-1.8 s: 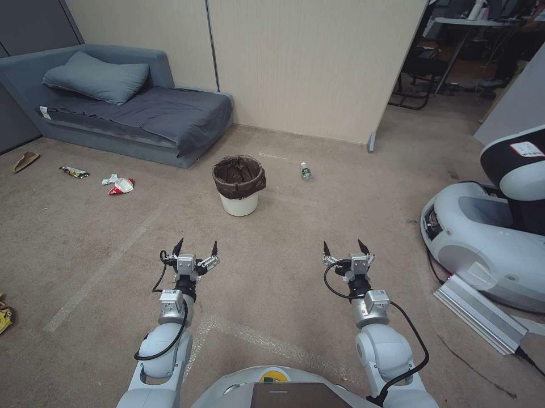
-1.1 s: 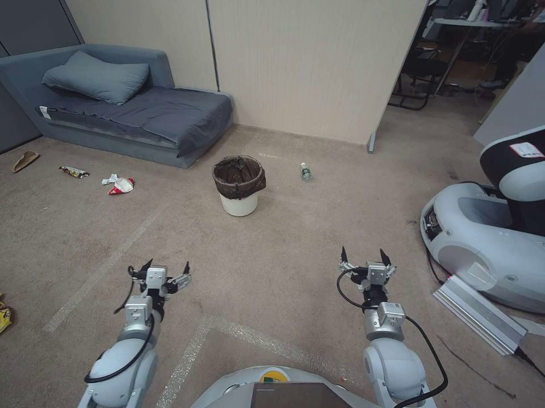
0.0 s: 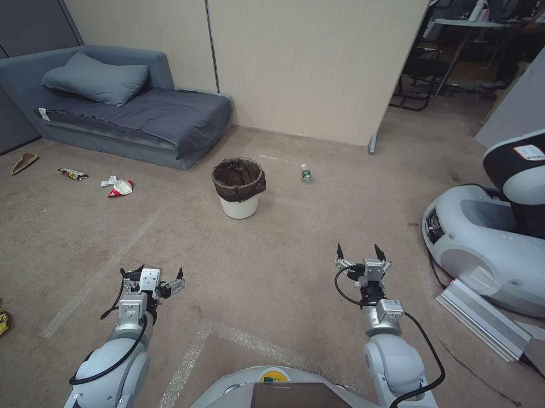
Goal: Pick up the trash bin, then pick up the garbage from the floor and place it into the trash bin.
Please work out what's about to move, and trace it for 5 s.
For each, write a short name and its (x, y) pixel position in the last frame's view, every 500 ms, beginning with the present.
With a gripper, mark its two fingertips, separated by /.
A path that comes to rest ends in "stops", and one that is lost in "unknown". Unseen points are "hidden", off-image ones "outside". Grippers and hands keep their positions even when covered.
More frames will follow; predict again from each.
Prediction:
white trash bin with dark liner: (238, 187) (237, 201) (234, 216) (231, 231) (228, 248) (228, 252) stops
plastic bottle with green label: (307, 174) (309, 184) (311, 195) (314, 206) (316, 217) (317, 220) stops
robot's left gripper: (144, 266)/(183, 267) (159, 260)/(195, 261) (155, 260)/(191, 260) (154, 258)/(190, 258) (152, 253)/(189, 254) (146, 242)/(185, 243) (169, 217)/(198, 220) (182, 221)/(212, 223) (182, 227)/(210, 227) (183, 242)/(210, 239) (187, 249)/(214, 246)

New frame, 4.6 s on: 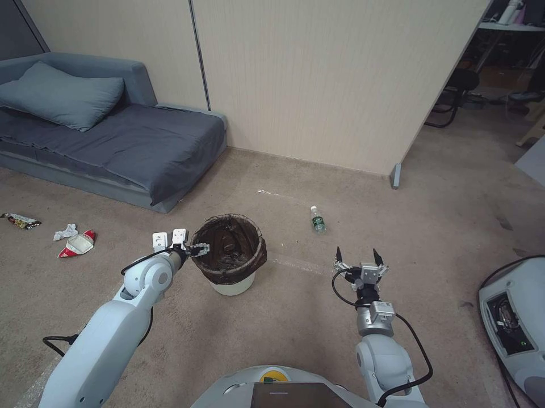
white trash bin with dark liner: (228, 253) (228, 253) (229, 253) (231, 254) (232, 255) (236, 246) (239, 239) (235, 241) (235, 241) stops
plastic bottle with green label: (318, 221) (318, 221) (319, 221) (319, 222) (318, 221) (318, 221) (318, 221) (318, 221) (318, 224) (325, 249) (332, 282)
robot's left gripper: (184, 243)/(212, 241) (188, 249)/(214, 246) (197, 249)/(210, 247) (205, 251)/(206, 251) (204, 250)/(205, 250) (203, 228)/(204, 228) (203, 214)/(204, 215) (198, 219)/(199, 219) (198, 216)/(199, 217) stops
robot's right gripper: (372, 250)/(338, 248) (372, 250)/(338, 247) (372, 250)/(338, 247) (372, 251)/(338, 248) (371, 251)/(337, 248) (372, 251)/(338, 249) (378, 249)/(343, 246) (385, 247)/(348, 243) (382, 245)/(346, 242) stops

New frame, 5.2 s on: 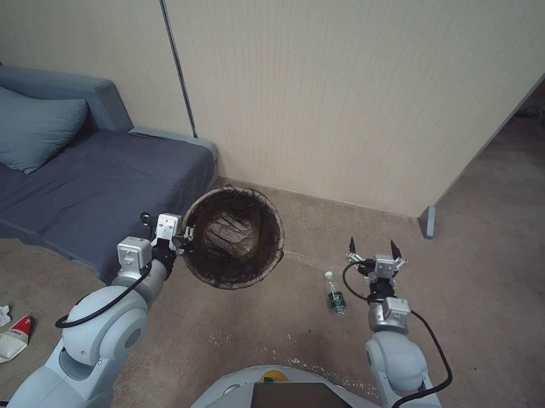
plastic bottle with green label: (336, 296) (336, 292) (336, 292) (336, 292) (336, 292) (336, 292) (337, 293) (338, 295) (340, 297) (351, 295) (361, 285)
robot's right gripper: (390, 242)/(352, 238) (369, 261)/(337, 256) (340, 271)/(313, 266) (331, 279)/(306, 275) (342, 289)/(316, 286) (344, 290)/(318, 288) (343, 294)/(318, 292) (346, 302)/(321, 300) (354, 305)/(330, 303) (361, 308)/(350, 307) (368, 291)/(360, 289)

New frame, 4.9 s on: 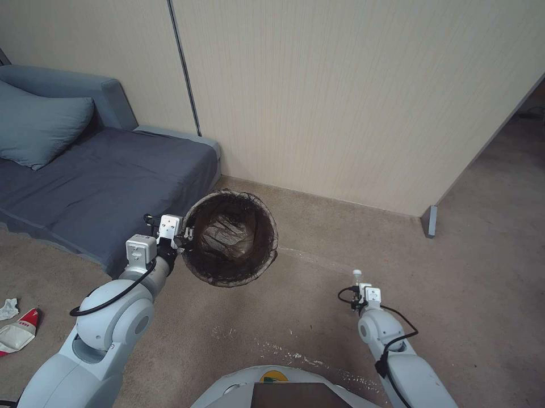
plastic bottle with green label: (360, 294) (364, 248) (350, 210) (311, 189) (268, 183) (252, 201) (237, 220) (221, 229) (211, 231) (217, 237) (226, 244)
robot's right gripper: (366, 297)/(358, 296) (374, 246)/(365, 246) (351, 206)/(342, 207) (313, 188)/(305, 192) (267, 190)/(259, 194) (232, 207)/(224, 212) (234, 227)/(226, 231) (226, 234)/(219, 236) (206, 233)/(195, 237) (228, 218)/(202, 227) (270, 181)/(240, 188)

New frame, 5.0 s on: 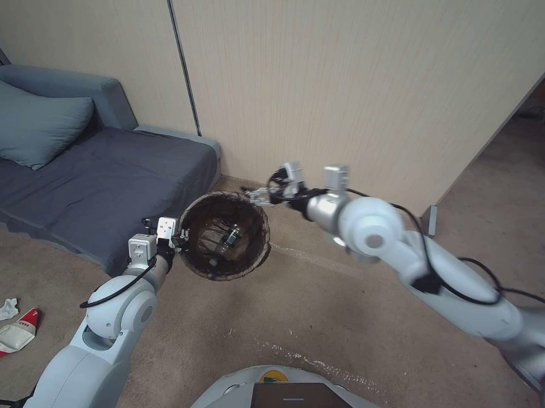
robot's right gripper: (270, 181)/(240, 188) (369, 159)/(336, 159) (419, 191)/(378, 187) (427, 212)/(383, 206) (421, 215)/(378, 208) (417, 216)/(375, 209) (421, 214)/(378, 207) (422, 216)/(379, 209) stops

